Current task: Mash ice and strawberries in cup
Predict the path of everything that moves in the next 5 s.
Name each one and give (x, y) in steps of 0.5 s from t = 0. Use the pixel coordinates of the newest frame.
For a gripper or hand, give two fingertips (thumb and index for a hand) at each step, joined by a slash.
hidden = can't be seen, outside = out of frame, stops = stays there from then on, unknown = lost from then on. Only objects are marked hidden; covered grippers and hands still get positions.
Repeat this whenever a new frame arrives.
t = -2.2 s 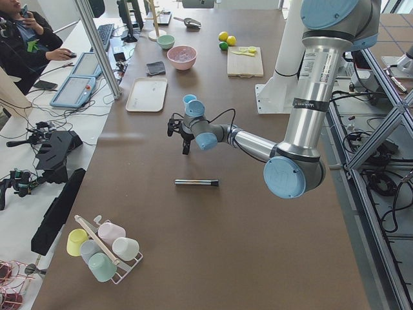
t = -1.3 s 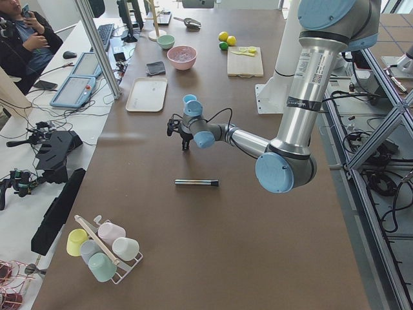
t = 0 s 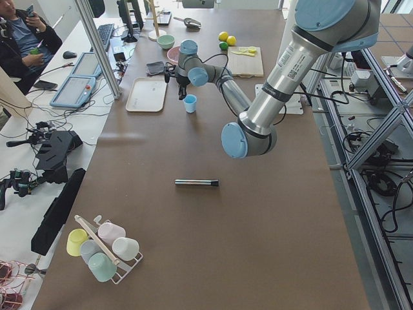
steel muddler with black tip: (197, 183) (197, 183) (197, 183) (197, 183) (197, 183) (197, 183) (195, 178) (189, 167) (185, 139) (182, 104) (180, 70)
human hand on the left: (40, 54)/(44, 57) (42, 58)/(46, 61) (44, 61)/(47, 64) stops
human hand on the right: (28, 16)/(33, 12) (26, 16)/(30, 13) (23, 17)/(27, 13) stops
robot's left gripper: (181, 99)/(181, 95) (184, 100)/(183, 95) (188, 106)/(185, 93) (187, 134)/(186, 121) (185, 170)/(186, 156) (181, 190)/(183, 175) (183, 186)/(184, 181) (180, 176)/(181, 171) (152, 130)/(154, 125) (148, 86)/(151, 82) (168, 62)/(170, 58)

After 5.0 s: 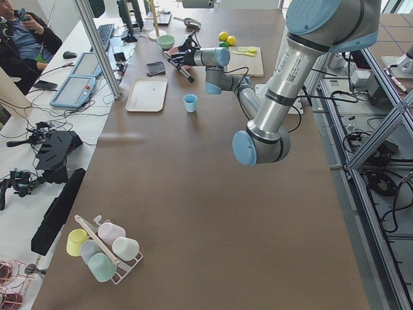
steel muddler with black tip: (179, 67) (178, 70) (176, 72) (175, 76) (174, 79) (175, 82) (178, 84) (182, 85) (184, 85) (183, 82) (180, 78)
robot's left gripper: (168, 62)/(171, 58) (168, 59)/(171, 56) (167, 64)/(170, 60) (165, 75)/(168, 72) (164, 76)/(167, 73) (164, 70)/(167, 67) (170, 69)/(173, 66) (175, 76)/(178, 73) (176, 80)/(179, 77) (175, 71)/(178, 69) (177, 77)/(180, 75)
robot's right gripper: (208, 7)/(207, 3) (214, 7)/(214, 1) (219, 3)/outside (219, 2)/outside (218, 2)/outside (216, 0)/outside stops

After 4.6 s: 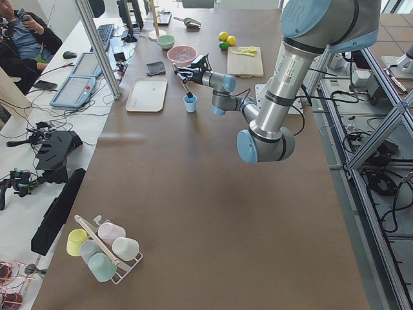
steel muddler with black tip: (183, 81) (179, 77) (174, 74) (157, 77) (157, 98) (167, 130) (178, 162) (180, 174) (176, 170) (174, 167) (173, 165)
robot's left gripper: (175, 72)/(178, 70) (178, 77)/(180, 75) (166, 66)/(169, 63) (148, 69)/(150, 65) (144, 98)/(146, 93) (162, 129)/(163, 123) (182, 164)/(182, 158) (184, 188)/(185, 181) (177, 184)/(180, 170) (176, 188)/(180, 169) (169, 185)/(174, 166)

